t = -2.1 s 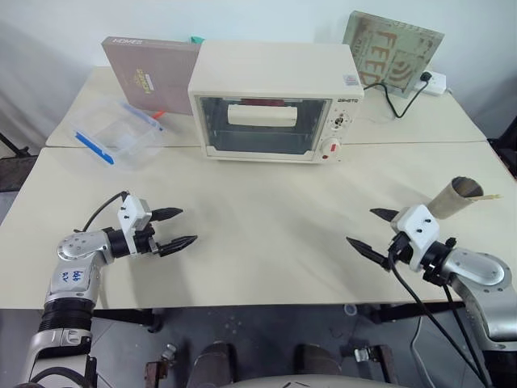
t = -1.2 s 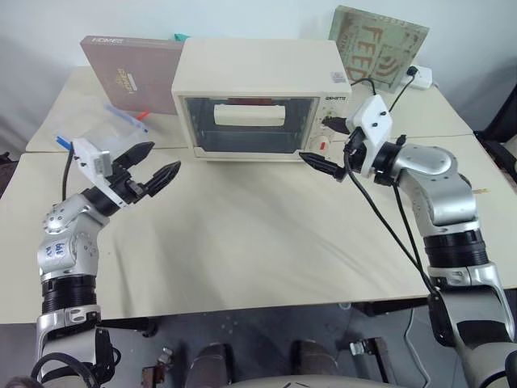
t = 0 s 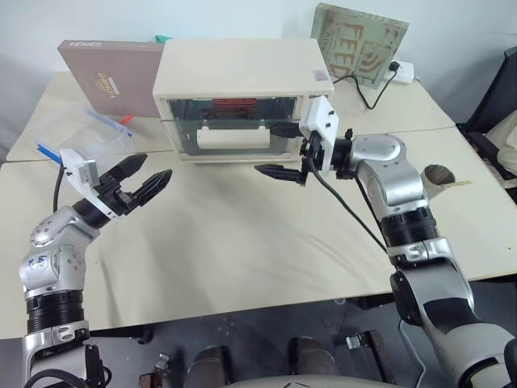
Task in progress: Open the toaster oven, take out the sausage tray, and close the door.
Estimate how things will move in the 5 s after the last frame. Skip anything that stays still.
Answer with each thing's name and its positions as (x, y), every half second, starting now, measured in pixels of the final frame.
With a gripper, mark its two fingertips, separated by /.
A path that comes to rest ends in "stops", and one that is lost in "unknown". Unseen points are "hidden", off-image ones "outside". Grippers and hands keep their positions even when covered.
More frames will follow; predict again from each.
glass oven door with cream handle: (235, 139) (234, 147) (235, 152) (245, 157) (250, 158) (245, 156) (253, 156) (256, 154) (261, 152) (263, 152) (261, 163)
metal baking tray: (234, 112) (233, 113) (234, 114) (242, 118) (247, 120) (243, 120) (249, 121) (251, 120) (255, 119) stops
red sausage: (234, 103) (232, 103) (232, 104) (238, 109) (241, 111) (239, 110) (245, 111) (247, 110) (251, 109) stops
cream toaster oven: (244, 99) (242, 100) (242, 100) (253, 101) (258, 102) (252, 104) (260, 106) (263, 105) (268, 103) stops
left gripper: (148, 154)/(172, 170) (157, 138)/(170, 148) (173, 125)/(175, 128) (193, 136)/(194, 140) (194, 138)/(197, 144) (196, 134)/(198, 139) (203, 135)/(205, 139) (204, 133)/(205, 137) (204, 134)/(206, 139) (205, 135)/(207, 142) (212, 146)/(213, 150)
right gripper: (269, 129)/(254, 167) (266, 142)/(251, 180) (267, 150)/(251, 188) (278, 157)/(262, 196) (283, 158)/(267, 198) (278, 152)/(262, 191) (285, 151)/(270, 190) (287, 149)/(271, 186) (297, 153)/(281, 189) (313, 174)/(298, 205) (320, 185)/(306, 218)

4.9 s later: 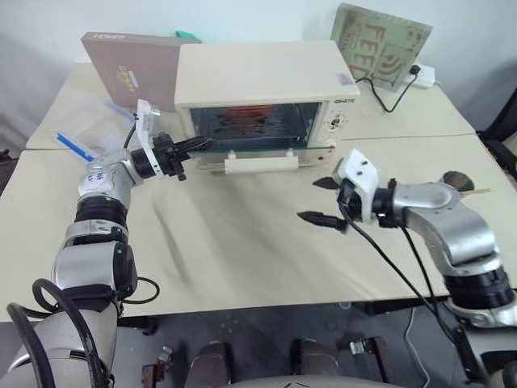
glass oven door with cream handle: (260, 158) (263, 184) (261, 192) (250, 196) (244, 197) stops
metal baking tray: (254, 118) (258, 118) (256, 117) (246, 119) (239, 120) (236, 120) (235, 121) (233, 131) (235, 150) (238, 161) (238, 169)
red sausage: (250, 108) (254, 107) (252, 107) (242, 107) (235, 108) (233, 108) (232, 109) (231, 116) (233, 133) (236, 141) (237, 150)
cream toaster oven: (267, 103) (272, 102) (270, 102) (257, 103) (248, 103) stops
left gripper: (209, 138)/(211, 143) (221, 176)/(222, 179) (226, 189)/(226, 192) (202, 186)/(203, 190) (162, 190)/(164, 194) (136, 174)/(152, 184) (134, 169)/(157, 185) (134, 162)/(158, 179) (136, 158)/(158, 173) (138, 161)/(159, 176) (143, 165)/(162, 179)
right gripper: (312, 183)/(296, 213) (354, 196)/(343, 234) (318, 161)/(301, 200) (279, 146)/(269, 169) (251, 127)/(248, 152) (250, 126)/(247, 142) (248, 134)/(247, 138) (248, 145)/(248, 149) (251, 165)/(251, 169) (253, 176)/(253, 180) (254, 185)/(254, 189)

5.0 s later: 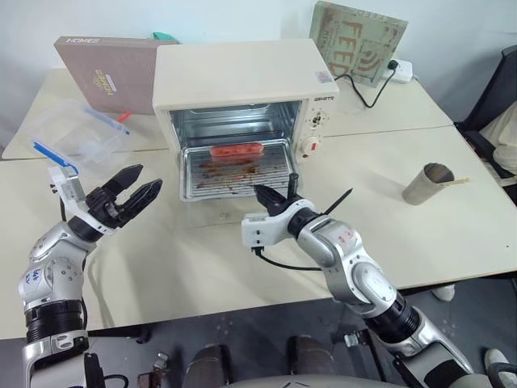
glass oven door with cream handle: (242, 197) (251, 195) (253, 195) (254, 195) (256, 195) (259, 195) (261, 196) (261, 194) (261, 175) (259, 137) (263, 134)
metal baking tray: (238, 169) (250, 179) (249, 175) (249, 178) (250, 187) (217, 193) (176, 204) (136, 205) (113, 206) (124, 214) (171, 239)
red sausage: (237, 150) (242, 157) (239, 153) (240, 155) (242, 164) (210, 169) (168, 179) (124, 185) (97, 190) (109, 200) (161, 217)
cream toaster oven: (246, 103) (257, 103) (260, 103) (261, 104) (264, 104) (267, 105) (268, 106) (271, 106) (271, 106) (269, 105) (274, 105)
left gripper: (143, 165)/(162, 179) (169, 173)/(167, 178) (197, 177)/(192, 199) (203, 184)/(200, 196) (211, 192)/(209, 196) (180, 200)/(179, 204) (140, 216)/(139, 220) (109, 226)/(109, 230) (91, 231)/(92, 235) (103, 238)/(104, 242) (140, 254)/(140, 258)
right gripper: (254, 185)/(254, 189) (267, 193)/(267, 197) (267, 190)/(267, 194) (267, 193)/(268, 197) (268, 200)/(269, 204) (296, 200)/(293, 226) (325, 202)/(321, 234) (317, 210)/(315, 221) (307, 182)/(307, 186) (305, 123)/(305, 126) (307, 183)/(307, 185)

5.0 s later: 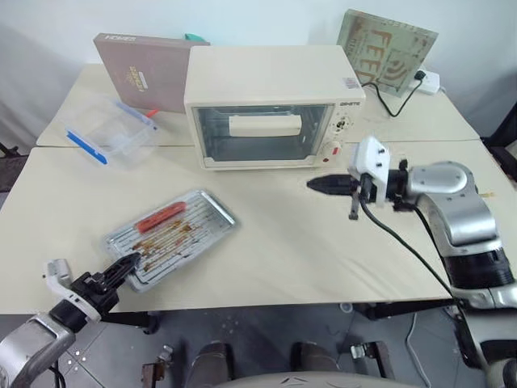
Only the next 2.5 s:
metal baking tray: (171, 239) (253, 240) (264, 236) (264, 238) (258, 240) (258, 239)
red sausage: (161, 217) (258, 218) (274, 213) (276, 218) (270, 219) (270, 218)
cream toaster oven: (274, 105) (276, 104) (284, 105) (284, 106) (275, 104) (274, 103)
left gripper: (140, 254)/(140, 258) (215, 235)/(213, 239) (230, 224)/(225, 232) (236, 214)/(224, 234) (195, 211)/(196, 214) (161, 224)/(162, 259)
right gripper: (307, 183)/(307, 185) (317, 205)/(317, 208) (325, 206)/(325, 209) (330, 205)/(330, 207) (353, 226)/(351, 244) (371, 221)/(371, 259)

